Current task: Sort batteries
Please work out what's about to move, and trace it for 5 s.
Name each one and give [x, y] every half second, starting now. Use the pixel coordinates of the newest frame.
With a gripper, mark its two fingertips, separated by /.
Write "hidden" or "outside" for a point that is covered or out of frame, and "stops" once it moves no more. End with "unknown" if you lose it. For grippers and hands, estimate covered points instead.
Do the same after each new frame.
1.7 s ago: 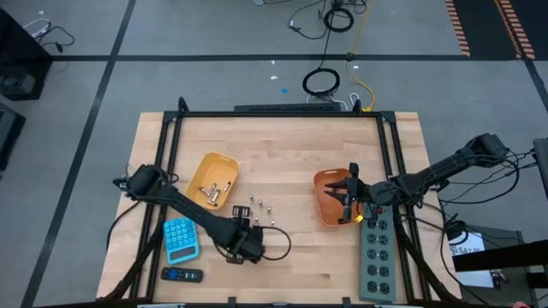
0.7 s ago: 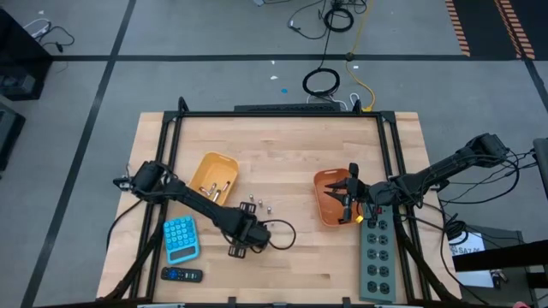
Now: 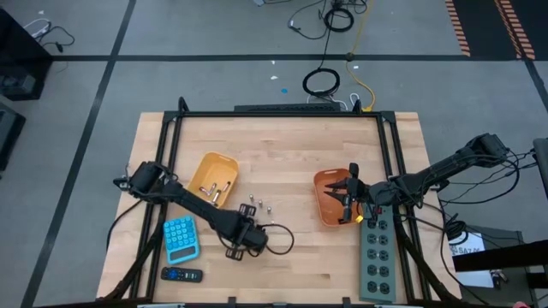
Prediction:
robot's left gripper: [246, 233]/[246, 233] [242, 229]/[242, 229] [227, 186]/[227, 187] [220, 179]/[220, 180] [232, 175]/[236, 184] [238, 208]/[241, 217] [247, 205]/[250, 216] [250, 203]/[253, 214] [252, 208]/[252, 211] [241, 207]/[241, 209] [213, 176]/[216, 186]

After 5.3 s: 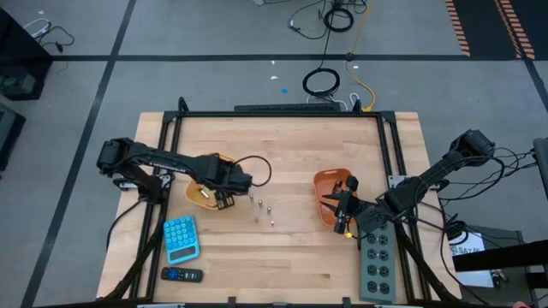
robot's left gripper: [220, 176]/[224, 188] [247, 189]/[245, 202] [251, 192]/[249, 204] [251, 190]/[249, 203] [254, 192]/[253, 203] [254, 194]/[253, 204] [254, 198]/[252, 205] [253, 200]/[253, 203] [245, 194]/[245, 196] [221, 182]/[222, 187] [225, 176]/[227, 184]

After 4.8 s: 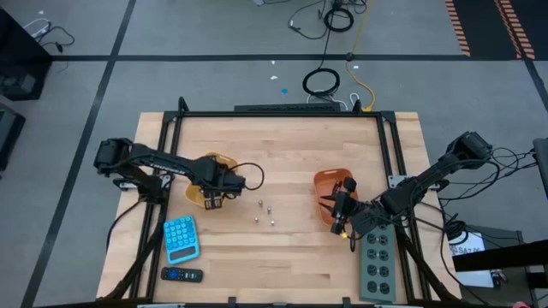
silver battery: [260, 203] [260, 203] hidden hidden hidden hidden hidden hidden hidden [227, 169] [227, 169]
robot's left gripper: [212, 179]/[213, 187] [251, 185]/[252, 194] [262, 191]/[262, 201] [262, 192]/[262, 205] [263, 197]/[262, 210] [262, 204]/[262, 206] [236, 188]/[237, 190] [236, 180]/[240, 195] [255, 196]/[257, 211] [256, 206]/[258, 222] [259, 215]/[261, 230]
robot's right gripper: [319, 202]/[321, 198] [320, 194]/[322, 189] [312, 191]/[313, 188] [312, 181]/[312, 180] stops

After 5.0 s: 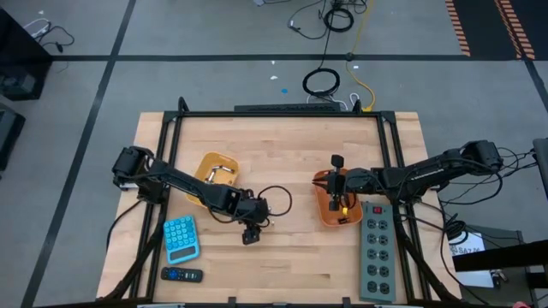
robot's left gripper: [259, 215]/[261, 230] [259, 216]/[260, 227] [255, 221]/[255, 222] [234, 202]/[234, 204] [228, 190]/[229, 191] [222, 185]/[222, 185] [223, 182]/[223, 183] [222, 180]/[225, 184] [223, 167]/[227, 173] [255, 185]/[257, 193] [265, 196]/[266, 207]

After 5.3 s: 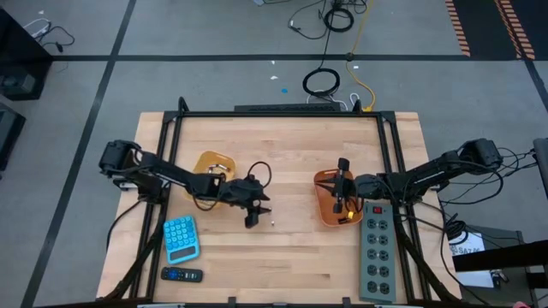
silver battery: [269, 210] [269, 210] [269, 210] hidden hidden hidden hidden [209, 181] hidden hidden hidden
robot's left gripper: [270, 200]/[271, 211] [272, 205]/[274, 215] [272, 210]/[272, 212] [237, 185]/[238, 187] [216, 179]/[223, 187] [270, 202]/[271, 216] [277, 214]/[277, 228] [280, 218]/[280, 219] [234, 191]/[235, 193] [214, 187]/[215, 188] [223, 174]/[228, 183]
robot's right gripper: [316, 183]/[317, 182] [316, 183]/[317, 182] [316, 183]/[317, 182] [317, 184]/[317, 183] [317, 187]/[317, 186] [317, 187]/[317, 186] [317, 187]/[317, 186] [317, 186]/[317, 185] [321, 187]/[321, 186] [335, 175]/[335, 174] [338, 172]/[338, 172]

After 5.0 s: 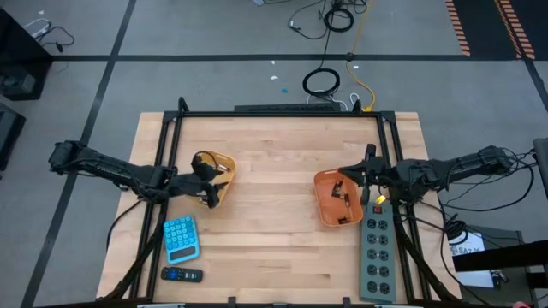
robot's left gripper: [225, 173]/[229, 183] [225, 164]/[226, 168] [219, 160]/[219, 161] [219, 167]/[219, 167] stops
robot's right gripper: [338, 171]/[338, 170] [339, 163]/[339, 163] [342, 154]/[342, 154] [349, 146]/[349, 146] [347, 146]/[347, 146] [344, 155]/[344, 155] stops

